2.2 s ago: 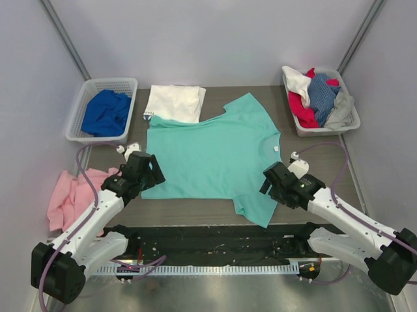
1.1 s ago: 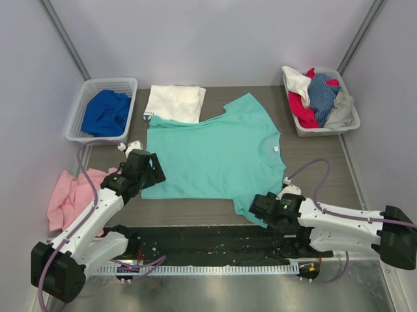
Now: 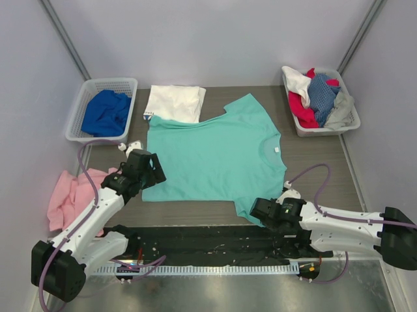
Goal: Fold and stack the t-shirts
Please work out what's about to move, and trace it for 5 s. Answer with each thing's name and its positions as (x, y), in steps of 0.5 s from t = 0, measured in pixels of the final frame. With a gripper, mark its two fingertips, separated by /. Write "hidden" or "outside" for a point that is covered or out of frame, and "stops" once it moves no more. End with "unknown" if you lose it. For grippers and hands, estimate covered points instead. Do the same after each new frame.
turquoise t-shirt: (218, 160) (218, 160) (218, 160) (217, 160) (217, 160) (216, 159) (217, 153) (217, 148) (217, 147) stops
robot's left gripper: (144, 182)/(163, 175) (146, 197)/(159, 190) (141, 199)/(151, 191) (141, 202)/(149, 195) (140, 204)/(146, 199) (143, 199)/(143, 199) (146, 179)/(146, 179) (148, 168)/(148, 168) (146, 163)/(147, 163) (145, 163)/(145, 163) (148, 159)/(148, 158)
robot's right gripper: (265, 222)/(267, 223) (266, 222)/(266, 222) (266, 222)/(266, 222) (266, 222)/(266, 222) (266, 221)/(267, 221) (267, 220)/(267, 220) (267, 197)/(267, 197) (281, 171)/(281, 171) (271, 154)/(272, 154) (266, 141)/(266, 141) (265, 140)/(265, 140)

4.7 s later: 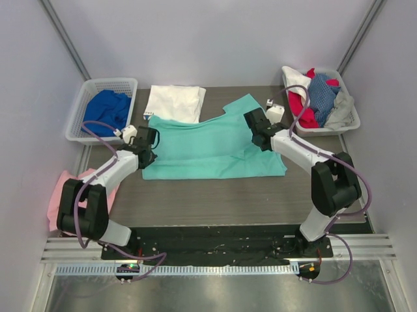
robot's left gripper: (146, 161)/(146, 161) (148, 159)/(148, 158) (148, 157)/(149, 157) (136, 156)/(153, 144) (134, 159)/(152, 145) (135, 161)/(153, 147) (135, 161)/(153, 147) (135, 161)/(153, 148) (132, 161)/(151, 148) stops
robot's right gripper: (265, 140)/(265, 140) (265, 140)/(265, 140) (265, 138)/(266, 138) (261, 129)/(279, 137) (248, 138)/(266, 146) (237, 144)/(255, 152) (235, 144)/(252, 152) (231, 136)/(249, 145) (225, 114)/(241, 122) (230, 126)/(248, 134) (226, 135)/(244, 142)

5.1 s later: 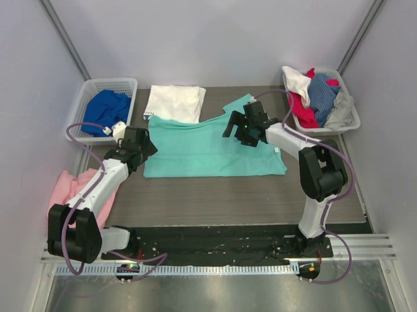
turquoise t-shirt: (218, 144) (218, 144) (218, 143) (218, 143) (218, 143) (216, 150) (217, 161) (217, 168) stops
robot's left gripper: (131, 163)/(149, 150) (130, 163)/(149, 150) (133, 161)/(153, 148) (161, 164)/(182, 160) (159, 168)/(180, 165) (157, 176)/(178, 171) (152, 193)/(173, 185) (152, 202)/(173, 195) (157, 177)/(181, 170) (146, 152)/(169, 145) (149, 153)/(172, 147)
robot's right gripper: (224, 136)/(242, 143) (220, 139)/(238, 146) (215, 134)/(232, 140) (239, 149)/(260, 153) (247, 165)/(268, 168) (244, 175)/(265, 177) (243, 192)/(265, 195) (257, 202)/(280, 206) (253, 166)/(277, 172) (250, 112)/(270, 117) (254, 114)/(268, 116)

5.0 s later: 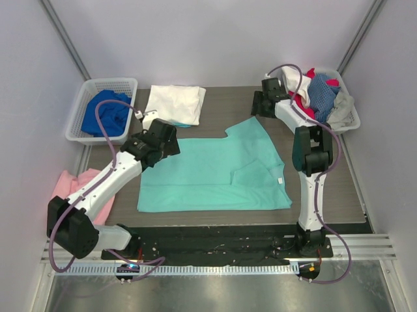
robot's left gripper: (149, 153)/(172, 147) (149, 156)/(173, 150) (148, 158)/(171, 152) (139, 151)/(161, 143) (139, 148)/(156, 142) (143, 144)/(154, 140) (145, 141)/(151, 139) (148, 139)/(148, 139) (154, 137)/(154, 137) (157, 139)/(158, 139) (152, 149)/(153, 149)
robot's right gripper: (254, 114)/(268, 116) (250, 121)/(263, 122) (250, 118)/(259, 119) (253, 119)/(253, 119) (253, 119)/(253, 120) (253, 119)/(253, 119) (253, 119)/(254, 119) (254, 120)/(255, 120) (262, 112)/(262, 112) (267, 119)/(267, 119) (278, 144)/(278, 144)

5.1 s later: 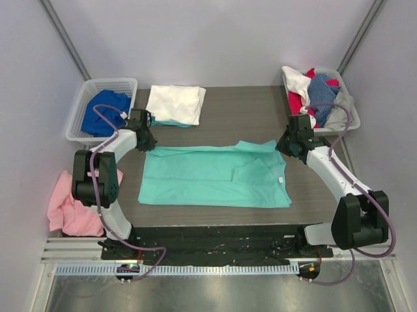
turquoise t-shirt: (215, 176) (215, 178) (215, 179) (215, 180) (215, 181) (215, 181) (215, 181) (215, 181) (215, 182) (216, 185) (217, 187)
robot's left gripper: (152, 148)/(152, 148) (150, 148)/(151, 148) (149, 156)/(150, 155) (149, 158)/(149, 158) (148, 166)/(149, 165) (133, 161)/(152, 148) (134, 158)/(152, 145) (134, 161)/(152, 148) (136, 164)/(153, 151) (137, 168)/(155, 155) (138, 167)/(155, 154)
robot's right gripper: (279, 148)/(279, 148) (282, 154)/(282, 154) (281, 164)/(281, 164) (281, 169)/(281, 169) (280, 177)/(280, 178) (272, 164)/(291, 174) (239, 152)/(257, 158) (228, 157)/(245, 161) (228, 169)/(245, 172) (230, 172)/(247, 175) (232, 174)/(249, 176)

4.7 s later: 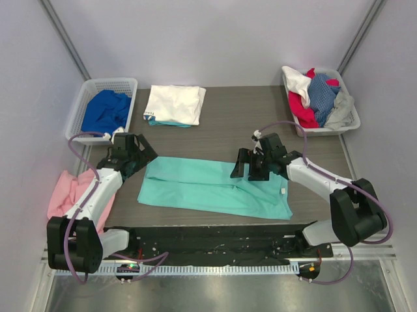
turquoise t-shirt: (217, 187) (217, 187) (220, 188) (220, 189) (222, 190) (222, 190) (224, 191) (225, 191) (225, 191) (225, 191) (225, 182)
robot's left gripper: (137, 168)/(155, 154) (138, 167)/(155, 154) (138, 168)/(156, 155) (159, 159)/(177, 148) (205, 148)/(221, 141) (210, 163)/(225, 154) (211, 165)/(224, 156) (213, 164)/(225, 156) (210, 161)/(225, 153) (200, 142)/(218, 137) (183, 147)/(203, 143)
robot's right gripper: (231, 176)/(248, 179) (232, 170)/(249, 173) (236, 168)/(254, 171) (237, 170)/(256, 172) (238, 178)/(256, 181) (237, 178)/(256, 182) (239, 178)/(258, 182) (253, 136)/(276, 140) (248, 171)/(270, 174) (244, 174)/(265, 177) (247, 167)/(267, 169)

